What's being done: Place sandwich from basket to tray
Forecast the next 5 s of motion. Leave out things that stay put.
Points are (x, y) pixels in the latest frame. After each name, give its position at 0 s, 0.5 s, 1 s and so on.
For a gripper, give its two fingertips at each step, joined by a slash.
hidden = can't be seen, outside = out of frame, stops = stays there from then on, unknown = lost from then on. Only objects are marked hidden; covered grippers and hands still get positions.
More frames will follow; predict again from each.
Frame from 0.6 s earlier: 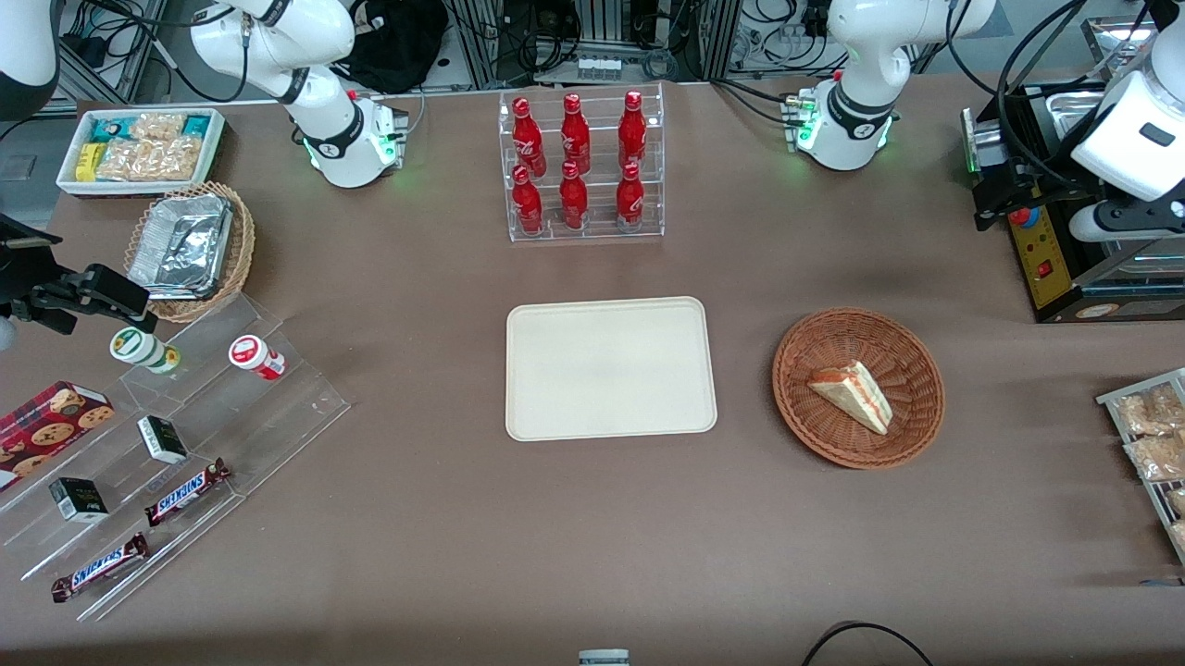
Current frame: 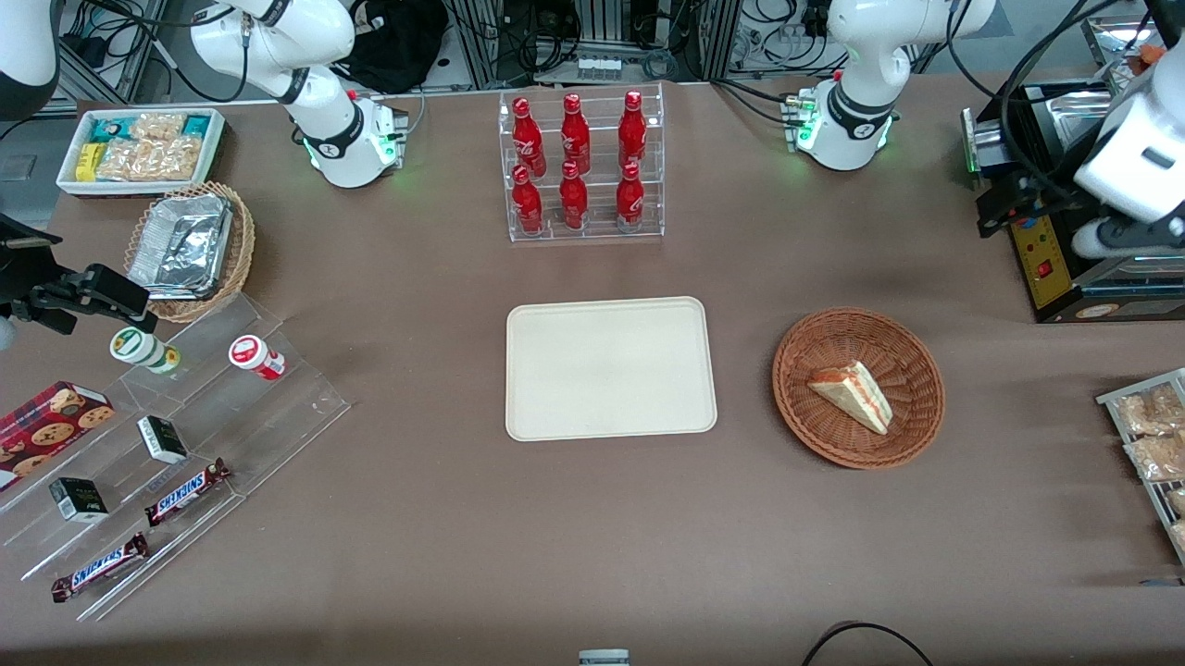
triangular sandwich: (854, 394) (854, 394) (854, 394) (854, 394) (854, 394) (856, 394) (862, 394) (848, 388) (775, 373) (689, 369) (658, 370)
gripper: (985, 230)/(1066, 223) (924, 310)/(988, 301) (877, 365)/(915, 331) (859, 388)/(886, 348) (846, 391)/(873, 352) (836, 397)/(861, 360) (845, 399)/(855, 384) (860, 373)/(866, 366) (757, 347)/(764, 343) (663, 331)/(671, 329) (620, 347)/(628, 346)

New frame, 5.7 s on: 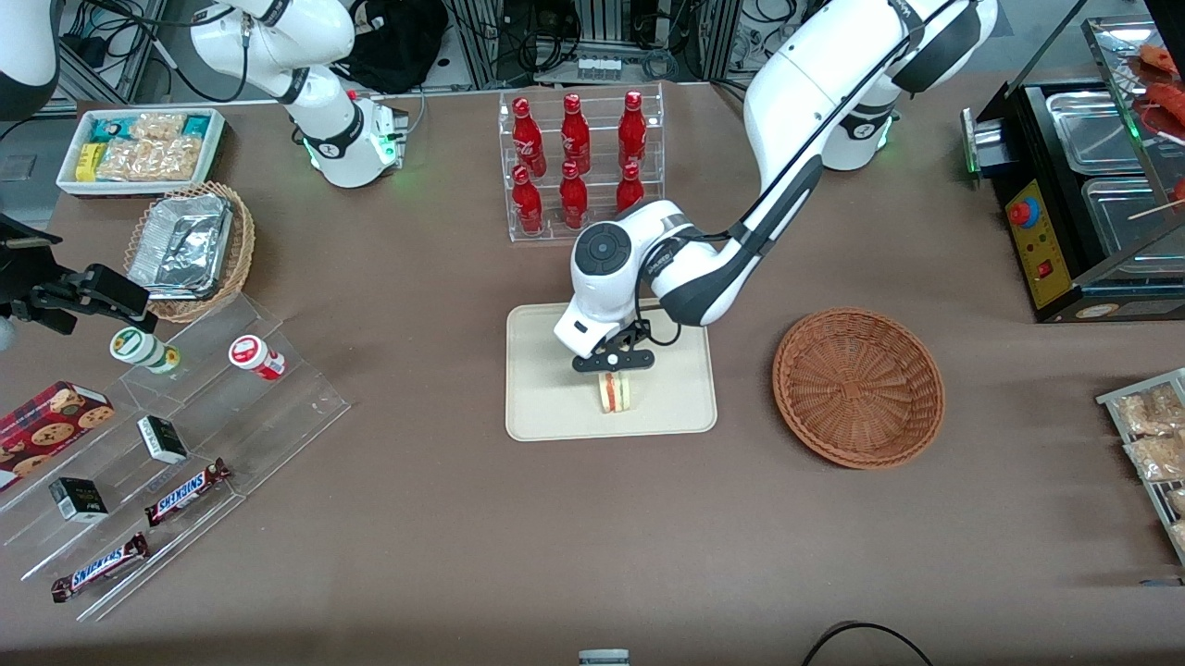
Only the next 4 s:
gripper: (608, 351)/(615, 350) (591, 351)/(629, 347) (599, 335)/(652, 323) (715, 307)/(776, 286) (872, 249)/(945, 239) (929, 201)/(1008, 193) (965, 219)/(1048, 209) (1011, 207)/(1098, 199) (994, 199)/(1077, 192)

